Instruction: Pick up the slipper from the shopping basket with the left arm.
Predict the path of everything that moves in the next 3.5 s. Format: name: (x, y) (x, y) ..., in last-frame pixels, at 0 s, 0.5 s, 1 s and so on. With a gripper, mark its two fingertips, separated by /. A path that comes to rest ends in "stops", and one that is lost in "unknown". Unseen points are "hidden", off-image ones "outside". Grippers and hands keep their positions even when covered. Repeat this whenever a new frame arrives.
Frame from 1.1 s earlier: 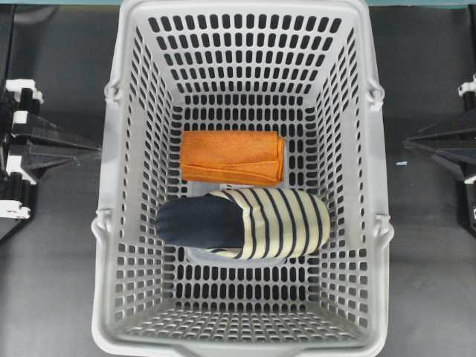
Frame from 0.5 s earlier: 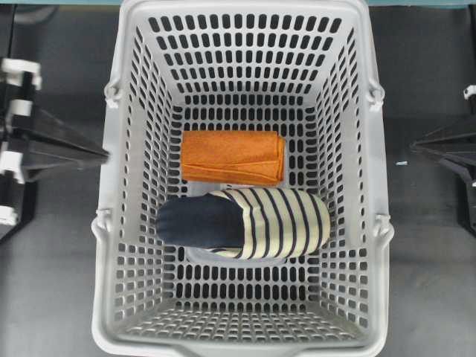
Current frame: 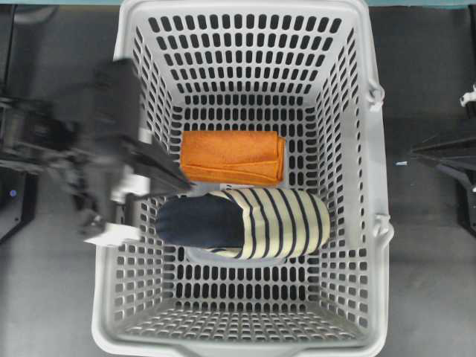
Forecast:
striped slipper with navy insole: (242, 223) (242, 223) (242, 223) (242, 224) (241, 222) (242, 215) (242, 207) (242, 203)
robot's left gripper: (197, 181)/(196, 187) (256, 202)/(255, 219) (273, 191)/(275, 251) (262, 201)/(262, 255) (261, 218)/(260, 235) (273, 205)/(272, 214) (284, 191)/(284, 201) (282, 184)/(281, 194)
robot's right gripper: (428, 159)/(427, 148) (437, 158)/(436, 147) stops

